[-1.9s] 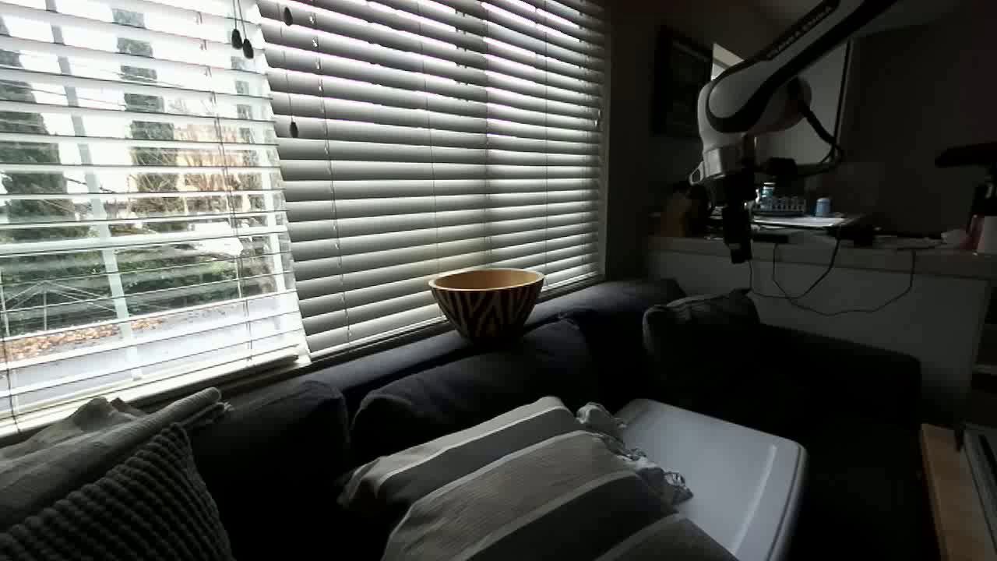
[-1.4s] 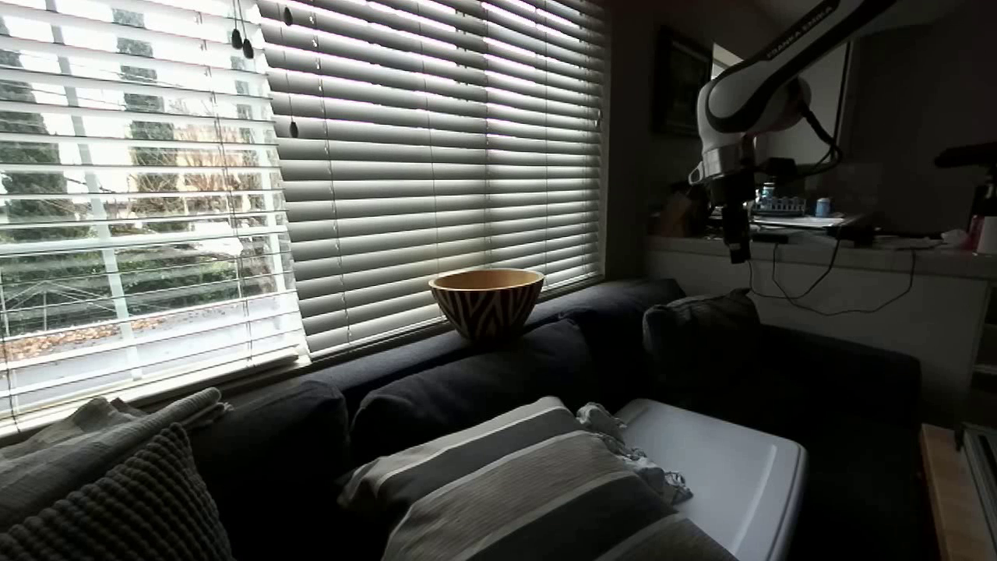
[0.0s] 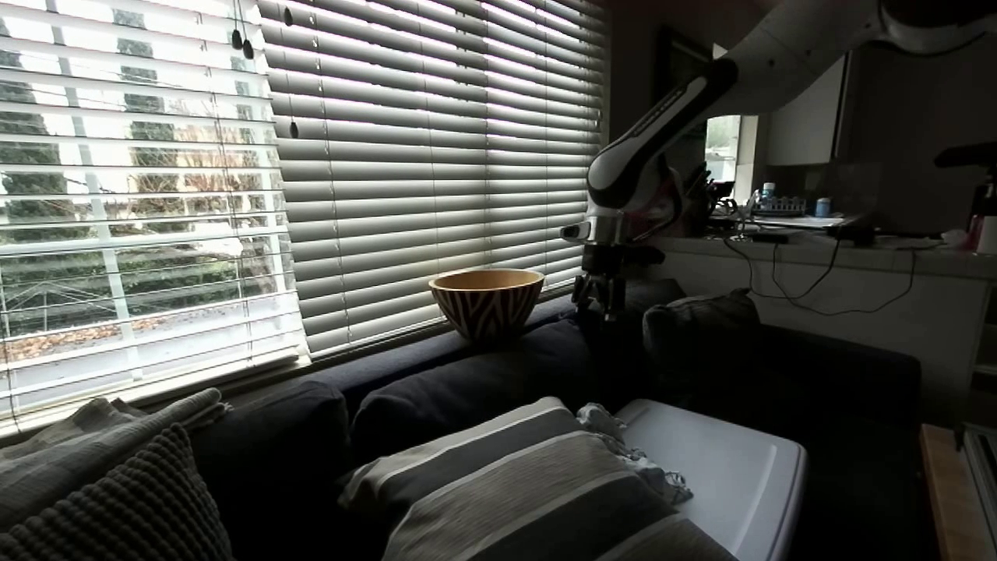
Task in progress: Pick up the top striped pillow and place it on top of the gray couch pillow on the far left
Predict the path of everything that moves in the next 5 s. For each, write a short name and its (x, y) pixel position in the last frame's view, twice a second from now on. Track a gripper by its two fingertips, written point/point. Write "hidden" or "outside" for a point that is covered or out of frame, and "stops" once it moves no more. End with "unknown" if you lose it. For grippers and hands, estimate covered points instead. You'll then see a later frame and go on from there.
gray striped pillow: (511, 499) (511, 499) (511, 499) (511, 499) (511, 499) (511, 499) (511, 499) (509, 501) (508, 501) (508, 499) (494, 483)
gripper: (584, 326)/(607, 334) (574, 359)/(604, 355) (596, 383)/(625, 372) (585, 382)/(609, 370) (566, 388)/(573, 377) (563, 400)/(558, 392) (560, 416)/(549, 408) (552, 433)/(541, 427) (539, 445)/(534, 442) (540, 423)/(539, 422) (551, 375)/(551, 373)

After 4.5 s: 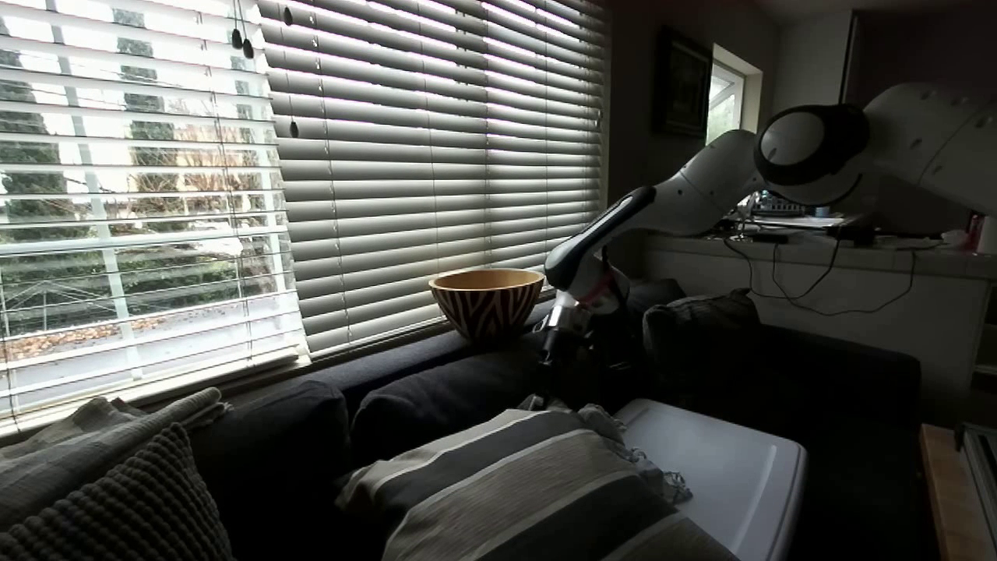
gray striped pillow: (508, 499) (493, 482) (478, 465) (463, 445) (451, 396) (438, 347) (418, 313) (387, 301) (357, 288) (323, 307) (336, 312)
gripper: (540, 421)/(539, 419) (553, 372)/(553, 371) (546, 336)/(548, 336) (504, 281)/(505, 281) (511, 286)/(512, 286) (479, 216)/(480, 217) (431, 122)/(432, 122) (370, 96)/(370, 97) (366, 118)/(366, 119) (366, 125)/(366, 126) (365, 150)/(364, 152)

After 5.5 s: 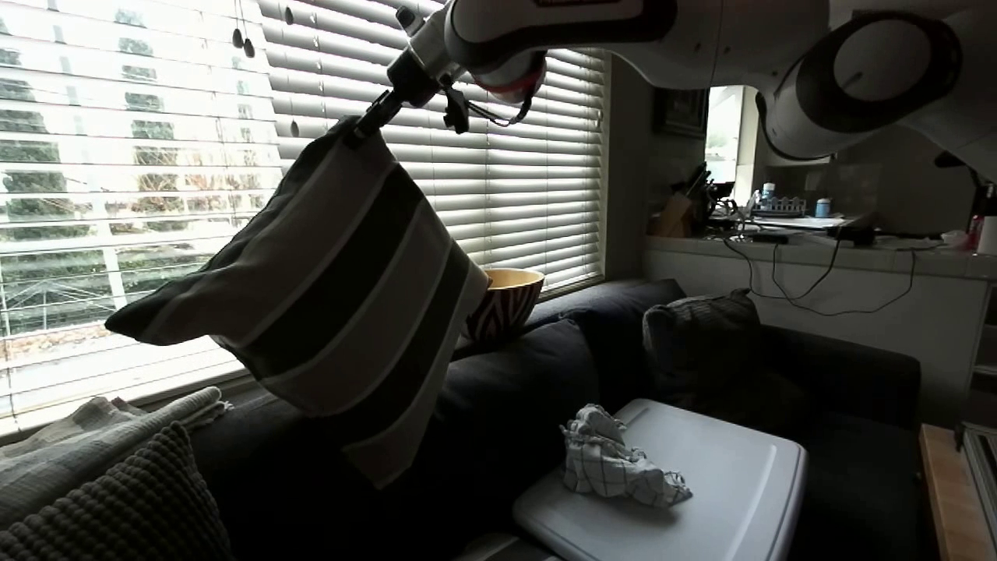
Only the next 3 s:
gray striped pillow: (329, 301) (328, 315) (324, 330) (316, 343) stops
gripper: (353, 143)/(351, 145) (351, 146)/(347, 149) (364, 92)/(346, 105) (377, 98)/(354, 123) (402, 98)/(386, 118) (443, 135)/(432, 140) (477, 172)/(469, 176)

